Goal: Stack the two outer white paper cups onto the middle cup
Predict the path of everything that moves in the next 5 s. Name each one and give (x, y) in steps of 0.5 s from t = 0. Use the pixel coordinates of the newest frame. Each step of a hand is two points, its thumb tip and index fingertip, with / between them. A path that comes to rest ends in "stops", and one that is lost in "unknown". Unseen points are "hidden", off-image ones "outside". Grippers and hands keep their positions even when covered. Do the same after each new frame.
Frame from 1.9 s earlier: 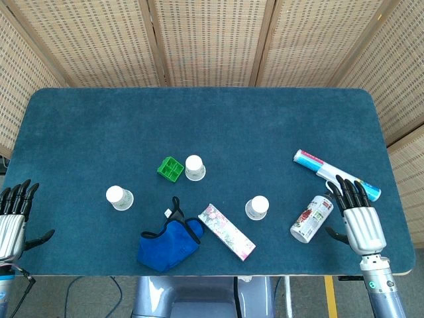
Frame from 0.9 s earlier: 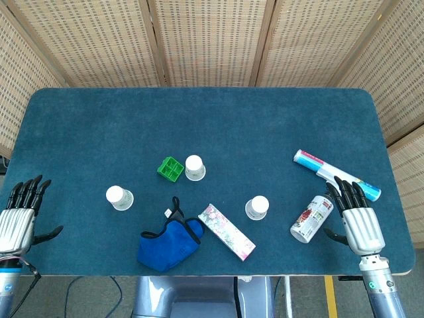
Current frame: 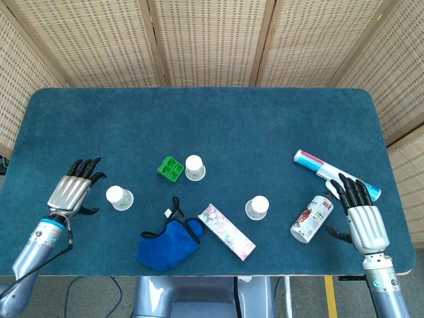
white paper cup: (119, 198) (119, 198) (120, 199) (133, 185) (169, 168) (185, 163) (194, 160) (191, 160) (191, 160) (191, 159) (195, 166)
left robot hand: (99, 209)/(106, 176) (108, 210)/(117, 179) (110, 208)/(117, 185) (123, 196)/(129, 172) (158, 179)/(164, 154) (175, 173)/(182, 150) (184, 169)/(190, 146) (181, 168)/(187, 145) (182, 167)/(188, 145) (184, 166)/(189, 144) (182, 171)/(192, 138)
right robot hand: (326, 226)/(331, 180) (327, 225)/(333, 179) (328, 225)/(335, 178) (330, 224)/(337, 177) (332, 223)/(341, 176) (335, 219)/(346, 172) (338, 217)/(352, 169) stops

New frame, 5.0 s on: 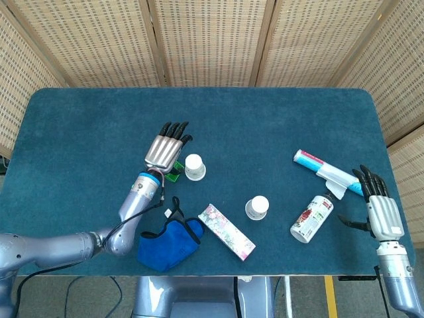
white paper cup: (257, 208) (257, 208) (257, 208) (257, 208) (257, 208) (257, 209) (255, 209) (238, 189) (210, 177) (199, 169) (195, 164)
left robot hand: (182, 171)/(192, 138) (140, 180)/(143, 135) (76, 217)/(68, 171) (70, 223)/(62, 178) (72, 223)/(64, 178) (71, 222)/(63, 177) (70, 221)/(61, 176) (69, 219)/(59, 175) (68, 218)/(58, 173) (66, 216)/(55, 172) (65, 215)/(54, 172)
right robot hand: (338, 215)/(352, 170) (335, 217)/(346, 171) (316, 225)/(317, 180) (279, 227)/(268, 187) (263, 223)/(250, 189) (264, 221)/(255, 196) (260, 219)/(253, 199) (245, 201)/(236, 179) (217, 189)/(209, 168) (204, 180)/(195, 159) (199, 175)/(191, 155)

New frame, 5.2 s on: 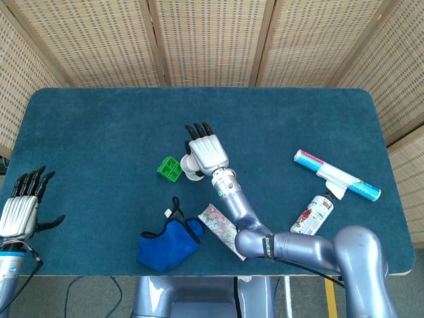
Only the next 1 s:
right robot hand: (197, 174)/(189, 153) (194, 171)/(184, 145) (214, 180)/(199, 146)

